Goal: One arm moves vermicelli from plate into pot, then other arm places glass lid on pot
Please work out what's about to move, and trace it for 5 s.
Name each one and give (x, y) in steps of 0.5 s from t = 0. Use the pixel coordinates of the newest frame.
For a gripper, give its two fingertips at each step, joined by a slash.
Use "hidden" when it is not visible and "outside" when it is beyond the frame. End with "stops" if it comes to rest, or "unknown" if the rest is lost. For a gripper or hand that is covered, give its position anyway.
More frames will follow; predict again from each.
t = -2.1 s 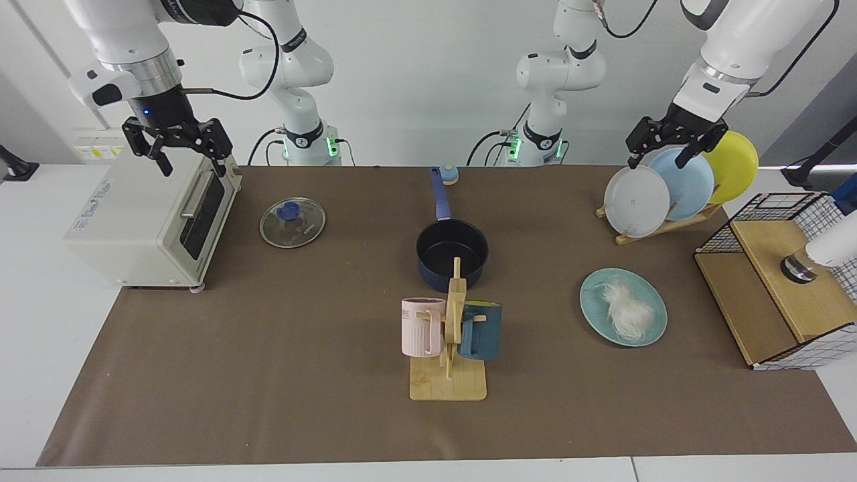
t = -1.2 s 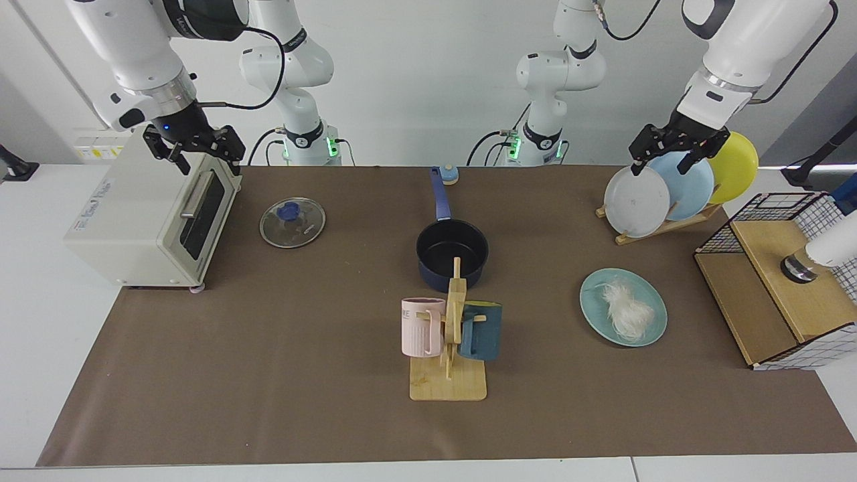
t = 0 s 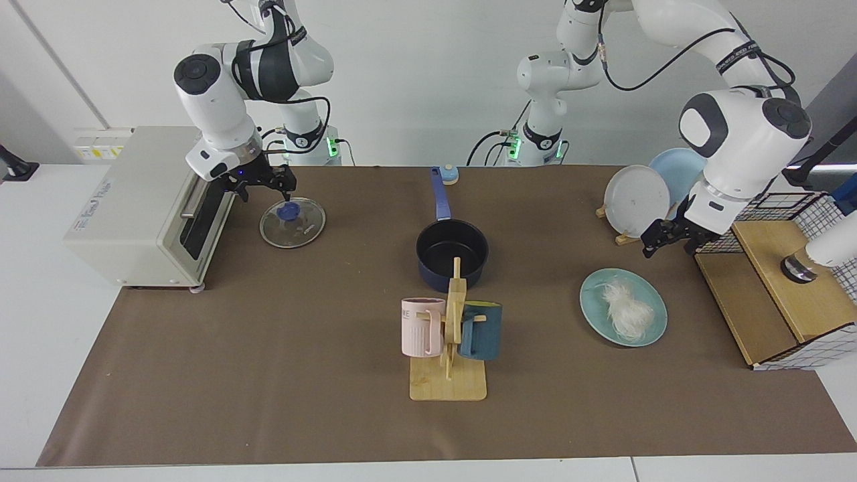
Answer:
glass lid with blue knob: (292, 222) (292, 222) (292, 222) (292, 222) (292, 222) (289, 222) (284, 220) (275, 215) (272, 213) (273, 212) (268, 199)
white vermicelli bundle: (627, 309) (627, 309) (627, 309) (628, 311) (628, 311) (629, 303) (617, 277) (556, 262) (504, 263) (469, 259) (453, 257)
robot's left gripper: (646, 254)/(683, 251) (636, 303)/(667, 295) (626, 310)/(660, 306) (616, 314)/(651, 312) (608, 316)/(642, 314) (616, 307)/(632, 306) (610, 274)/(624, 272) (523, 255)/(539, 253) (464, 252)/(479, 251) (448, 248)/(462, 248) (444, 250)/(457, 250)
robot's right gripper: (250, 200)/(288, 199) (260, 207)/(296, 208) (269, 210)/(302, 211) (274, 213)/(306, 214) (279, 215)/(306, 216) (285, 217)/(300, 218) (279, 214)/(294, 214) (268, 209)/(285, 209) (266, 208)/(283, 208) (266, 204)/(284, 204) (261, 184)/(279, 184)

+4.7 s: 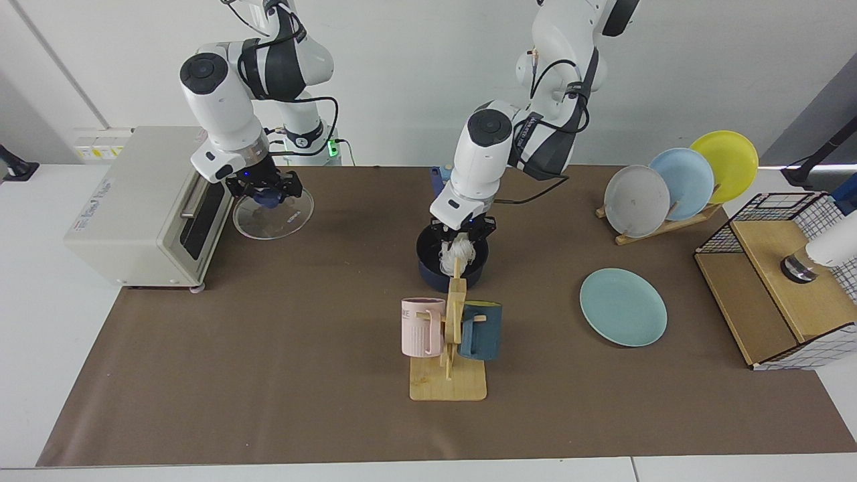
glass lid with blue knob: (273, 212) (266, 191) (269, 190) (336, 201) (391, 212) (430, 231) (450, 245) (456, 250) stops
robot's left gripper: (445, 247)/(459, 247) (445, 252)/(457, 252) (459, 254)/(493, 251) (502, 240)/(541, 233) (549, 204)/(591, 197) (571, 190)/(613, 186) (616, 174)/(657, 172) (610, 169)/(649, 166) (608, 171)/(648, 167) stops
robot's right gripper: (263, 196)/(281, 196) (260, 183)/(278, 183) (277, 185)/(294, 185) (340, 194)/(357, 195) (385, 203)/(402, 206) (426, 220)/(442, 225) (444, 244)/(460, 249) (453, 243)/(468, 249) stops

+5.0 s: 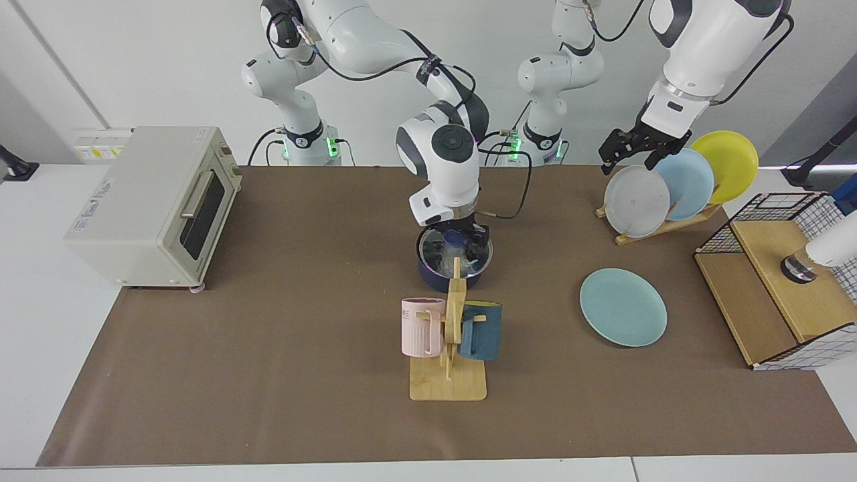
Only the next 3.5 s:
robot's right gripper: (451, 241)/(466, 246) (450, 240)/(465, 246) (448, 239)/(464, 245) (439, 231)/(473, 243) (432, 225)/(469, 235) (352, 226)/(395, 230) (268, 222)/(315, 222) (205, 216)/(253, 213)

